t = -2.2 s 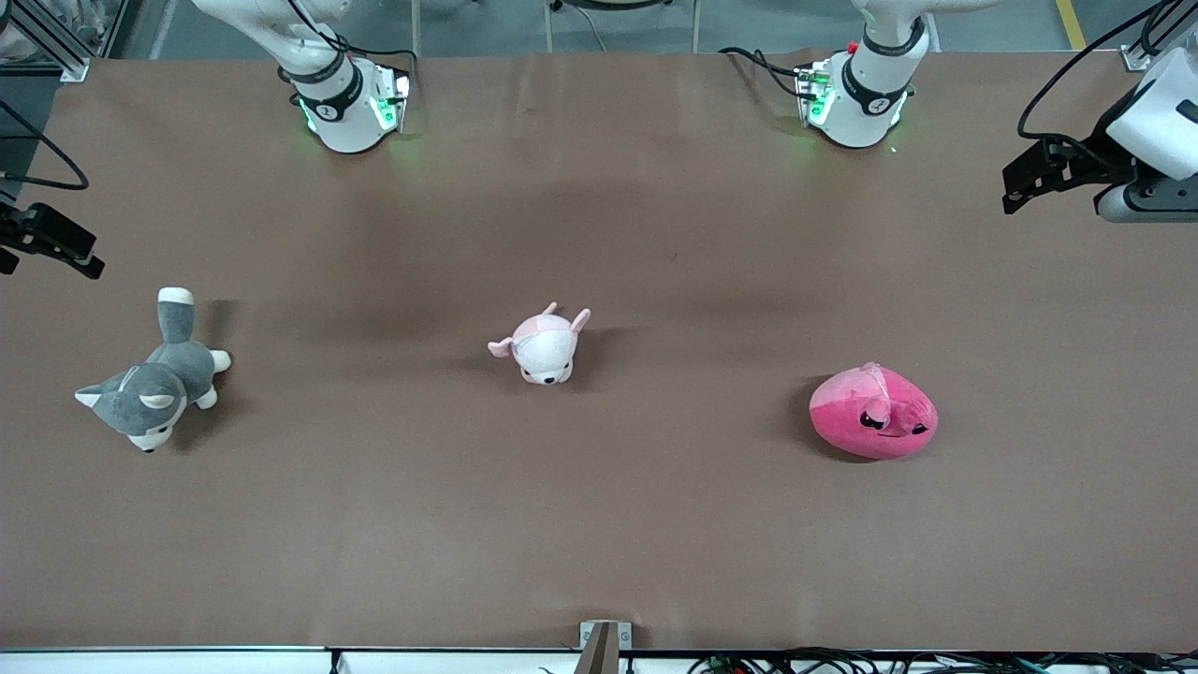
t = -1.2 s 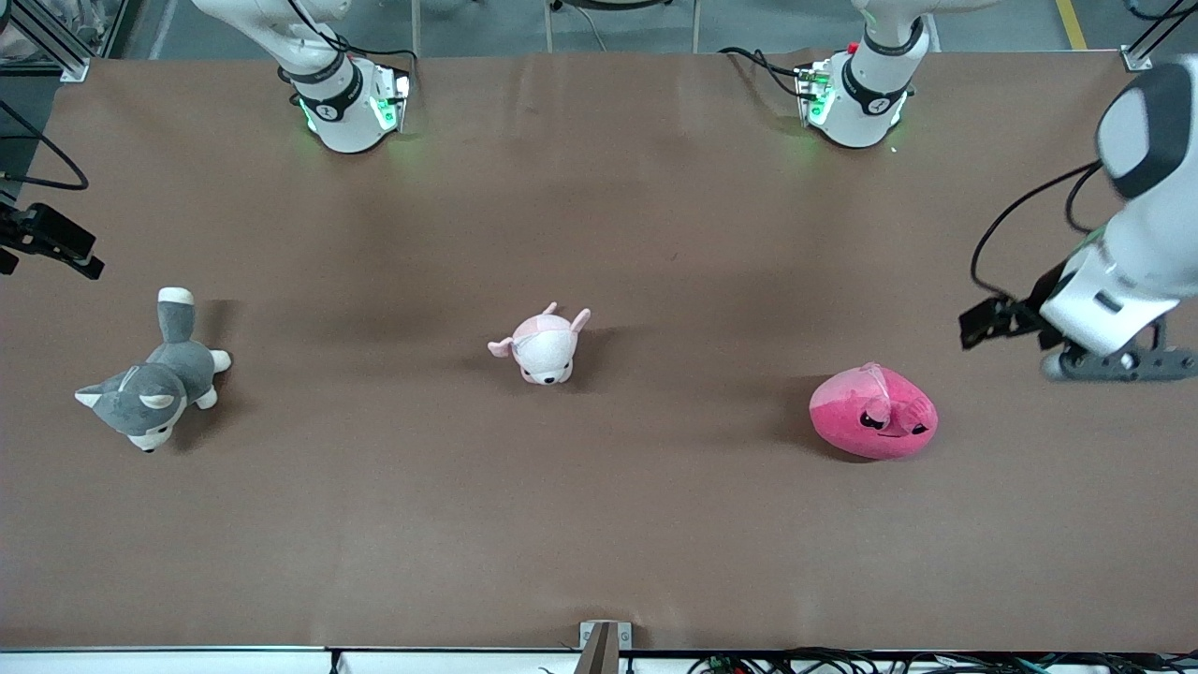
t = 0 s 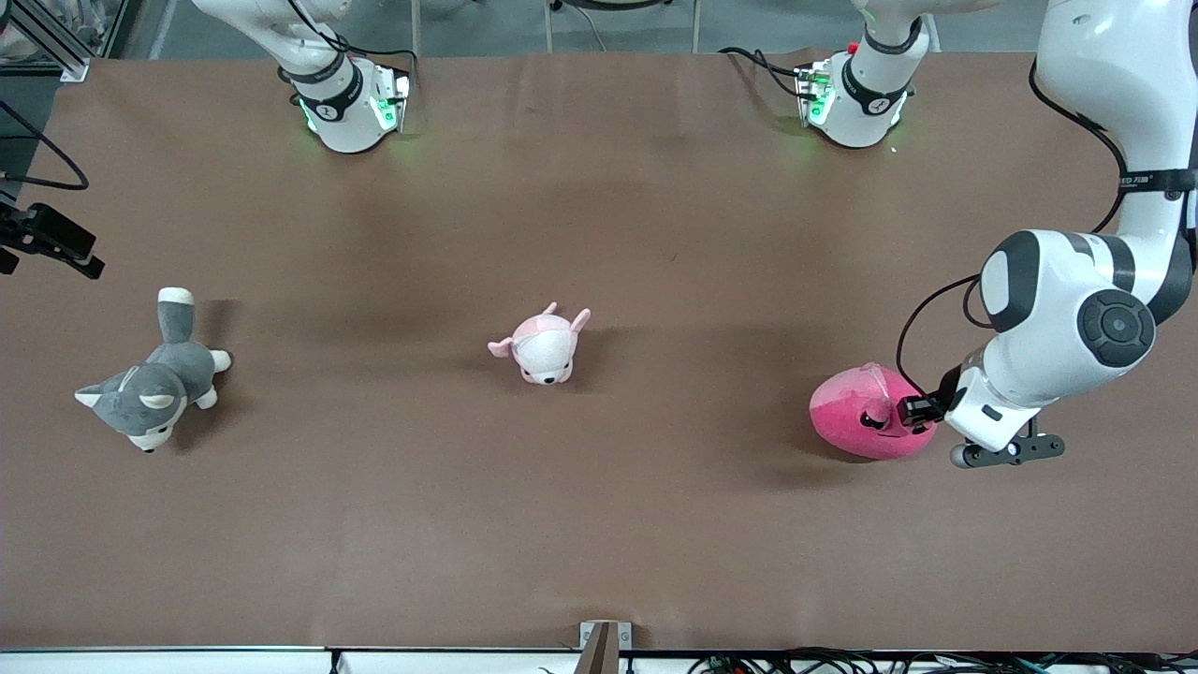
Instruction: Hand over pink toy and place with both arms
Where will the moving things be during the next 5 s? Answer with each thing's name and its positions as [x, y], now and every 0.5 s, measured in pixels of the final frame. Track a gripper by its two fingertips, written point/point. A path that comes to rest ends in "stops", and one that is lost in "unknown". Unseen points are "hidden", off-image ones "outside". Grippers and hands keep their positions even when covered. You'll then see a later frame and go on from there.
bright pink round plush toy: [874, 412] [865, 410] [786, 365] [648, 296] [513, 273] [492, 278] [471, 283] [453, 287] stops
robot's left gripper: [904, 421]/[935, 417] [892, 412]/[898, 411] [821, 360]/[827, 359] [676, 285]/[682, 284] [532, 253]/[539, 253] [458, 256]/[464, 254] stops
robot's right gripper: [16, 267]/[96, 272] [17, 267]/[96, 272] [34, 260]/[112, 264] [111, 260]/[165, 256] [199, 257]/[234, 245] [265, 255]/[300, 243] [326, 263]/[363, 251] [344, 256]/[379, 245] [364, 251]/[397, 242] [390, 268]/[425, 260] [406, 271]/[422, 267]

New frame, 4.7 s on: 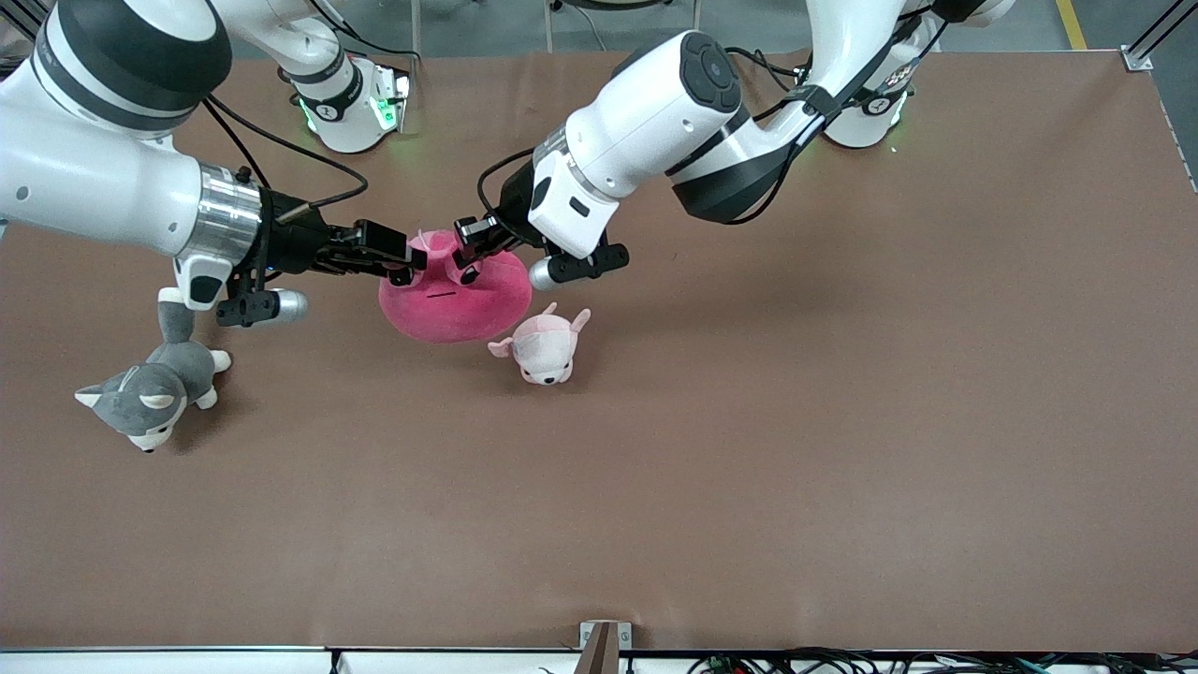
bright pink round plush toy: [455, 288] [461, 288] [436, 301] [349, 340] [309, 367] [326, 372] [333, 369] [335, 375] stops
robot's left gripper: [457, 262]/[462, 261] [457, 263]/[463, 262] [446, 265]/[481, 259] [593, 299]/[656, 282] [811, 334]/[879, 311] [965, 273]/[1049, 258] [1001, 220]/[1089, 210] [996, 199]/[1080, 194] [989, 199]/[1073, 197] [992, 200]/[1075, 198] [1001, 197]/[1085, 193]
robot's right gripper: [393, 269]/[426, 262] [412, 270]/[418, 269] [410, 271]/[417, 270] [324, 313]/[329, 313] [267, 353]/[271, 353] [283, 360]/[287, 360] [294, 357]/[297, 357] [286, 365]/[297, 365] [173, 374]/[215, 375] [11, 315]/[87, 318] outside/[57, 288]

